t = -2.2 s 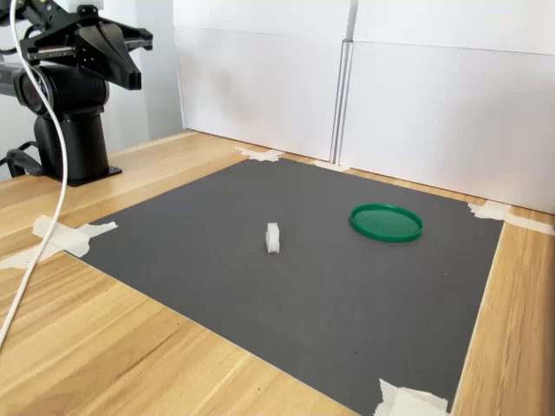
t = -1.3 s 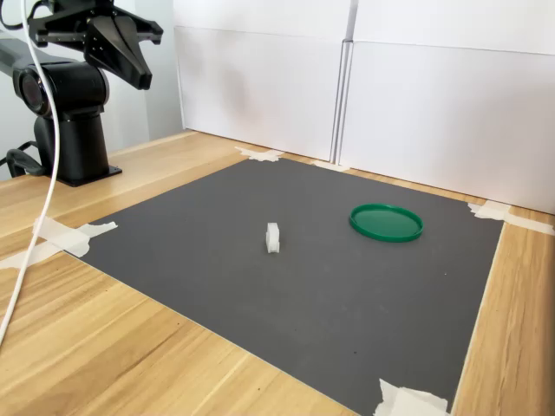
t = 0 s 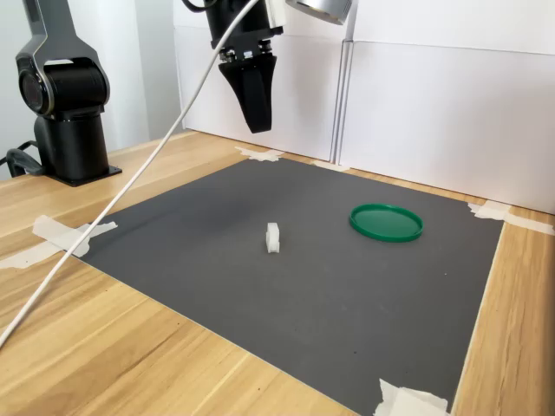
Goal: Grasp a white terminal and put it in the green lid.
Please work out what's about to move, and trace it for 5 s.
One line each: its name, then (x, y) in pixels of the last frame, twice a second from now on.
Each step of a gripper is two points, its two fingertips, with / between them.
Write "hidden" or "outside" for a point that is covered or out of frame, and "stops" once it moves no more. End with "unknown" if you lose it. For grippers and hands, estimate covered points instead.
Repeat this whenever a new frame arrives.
black robot gripper: (261, 131)/(260, 127) (273, 149)/(265, 138) (270, 194)/(254, 170) (277, 213)/(261, 186) (294, 189)/(274, 167) (301, 175)/(279, 155) (275, 210)/(257, 180) (277, 256)/(260, 221) (284, 246)/(266, 213) (310, 188)/(286, 166) (299, 216)/(277, 191)

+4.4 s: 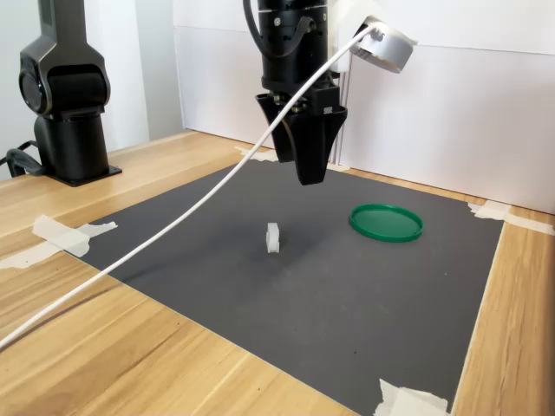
white terminal: (272, 237) (272, 237) (272, 237) (272, 237) hidden hidden hidden hidden (378, 211) stops
black robot gripper: (312, 183)/(288, 161) (301, 211)/(279, 186) (290, 239)/(269, 211) (282, 256)/(264, 227) (280, 256)/(265, 229) (269, 253)/(264, 241) (357, 186)/(343, 178) (385, 200)/(368, 191) (385, 223)/(367, 212) (408, 180)/(377, 168) outside

